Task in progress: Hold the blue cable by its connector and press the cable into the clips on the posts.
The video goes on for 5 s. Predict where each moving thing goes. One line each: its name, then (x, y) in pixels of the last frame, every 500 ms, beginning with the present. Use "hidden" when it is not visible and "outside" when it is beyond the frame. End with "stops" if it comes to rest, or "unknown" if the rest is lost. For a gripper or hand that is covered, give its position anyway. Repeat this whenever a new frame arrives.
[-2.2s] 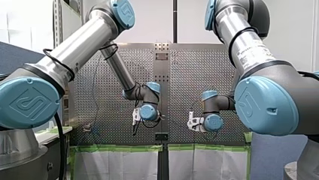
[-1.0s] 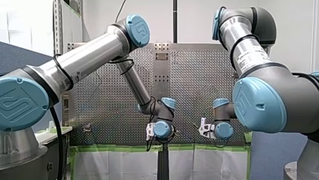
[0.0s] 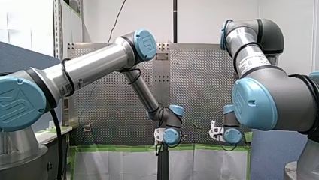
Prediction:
robot's left gripper: (178, 134) (177, 133) (180, 133) (180, 130) (182, 127) (180, 133) (178, 128) (177, 125) (177, 126) (177, 126) (180, 131)
robot's right gripper: (227, 135) (229, 132) (231, 136) (237, 133) (237, 131) (235, 129) (236, 126) (237, 122) (237, 127) (237, 123) (236, 124)

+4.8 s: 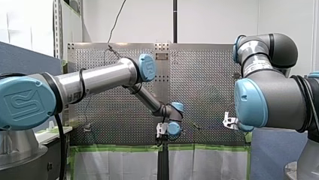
robot's left gripper: (177, 130) (190, 129) (199, 138) (200, 127) (198, 132) (200, 132) (200, 131) (199, 131) (198, 134) (202, 126) (204, 114)

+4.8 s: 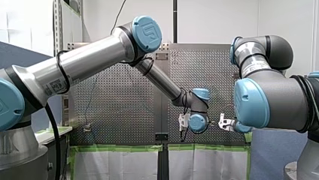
robot's left gripper: (205, 119) (201, 110) (195, 99) (178, 94) (170, 89) (164, 85) (158, 79) (151, 78) (148, 99) (145, 108) (145, 108)
robot's right gripper: (230, 126) (230, 126) (230, 126) (228, 126) (228, 126) (230, 126) (228, 119) (218, 108) (216, 95) (215, 89) (215, 89)

